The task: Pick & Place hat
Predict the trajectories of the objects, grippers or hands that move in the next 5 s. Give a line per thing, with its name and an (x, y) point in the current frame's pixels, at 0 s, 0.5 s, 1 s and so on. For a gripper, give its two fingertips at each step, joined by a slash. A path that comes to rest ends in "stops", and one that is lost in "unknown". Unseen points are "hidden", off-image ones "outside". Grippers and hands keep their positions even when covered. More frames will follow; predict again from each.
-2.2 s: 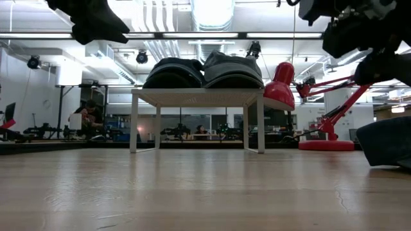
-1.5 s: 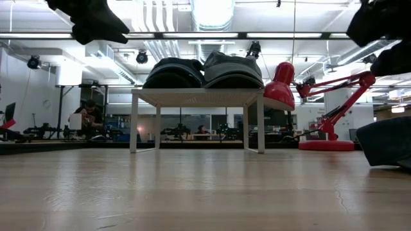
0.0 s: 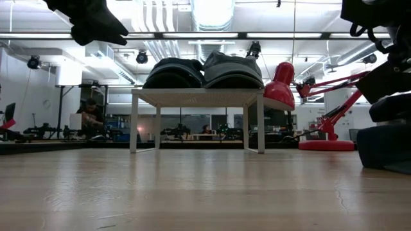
dark blue baseball cap: (392, 146) (356, 100) (321, 53) (286, 6) (234, 6) (211, 19) (206, 13) (205, 12) (205, 16) (197, 19) (188, 22)
robot's left gripper: (124, 41)/(126, 33) (124, 41)/(126, 33) (123, 43)/(125, 35) (120, 46)/(123, 38) (120, 46)/(124, 38) (120, 39)/(121, 30) outside outside outside outside outside
robot's right gripper: outside outside outside outside outside (214, 15)/(214, 15) outside outside outside outside outside

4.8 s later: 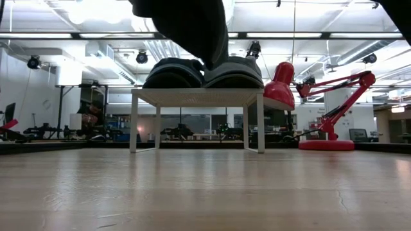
dark blue baseball cap: (190, 22) (184, 23) (183, 23) (182, 24) (181, 24) (181, 24) (180, 24) (179, 25) (177, 26) (175, 26) (172, 24)
robot's left gripper: outside outside outside outside outside outside outside outside outside (156, 3)/outside outside

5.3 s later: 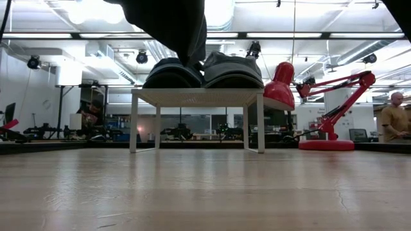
dark blue baseball cap: (170, 22) (166, 22) (160, 23) (147, 23) (146, 13) (171, 6) (192, 3) (182, 9) (177, 15) (176, 23) (178, 35)
robot's left gripper: (151, 0)/outside outside outside outside outside outside outside outside outside (163, 10)/(163, 10) (167, 21)/(167, 21)
robot's right gripper: outside outside outside (226, 6)/(218, 20) (234, 34)/(227, 42) (244, 19)/(238, 26) (284, 17)/(279, 23) outside/(293, 5) (299, 1)/(292, 9) (296, 4)/(291, 10) (289, 11)/(284, 17)

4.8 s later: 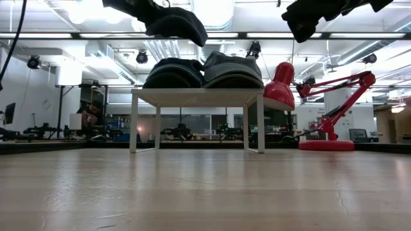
dark blue baseball cap: (177, 25) (178, 47) (177, 57) stops
robot's left gripper: (165, 14)/(165, 14) (167, 36)/(167, 36) (166, 49)/(165, 48) (166, 53)/(163, 49) (161, 44)/(158, 39) (147, 18)/(147, 8) outside (113, 9)/outside (109, 31)/(102, 17) (118, 42)/(113, 28) (119, 49)/(113, 37)
robot's right gripper: (289, 11)/(285, 17) (289, 11)/(284, 18) (288, 12)/(285, 17) (289, 11)/(284, 18) (289, 12)/(284, 18) (289, 13)/(285, 19) (289, 12)/(285, 19) (283, 1)/(280, 8) (275, 4)/(273, 10) (275, 4)/(273, 11) (279, 9)/(277, 14)

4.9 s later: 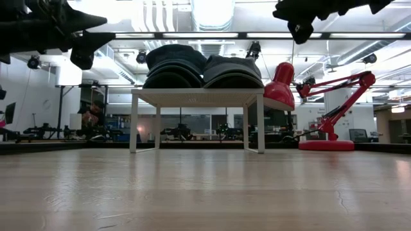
robot's left gripper: (119, 46)/(113, 33) (118, 53)/(112, 42) (117, 54)/(112, 43) (114, 53)/(107, 42) (110, 62)/(103, 53) (110, 72)/(103, 64) stops
robot's right gripper: (277, 9)/(275, 13) outside/(298, 3) (324, 15)/(319, 21) (334, 20)/(330, 25) (332, 33)/(327, 40) (330, 42)/(327, 46) stops

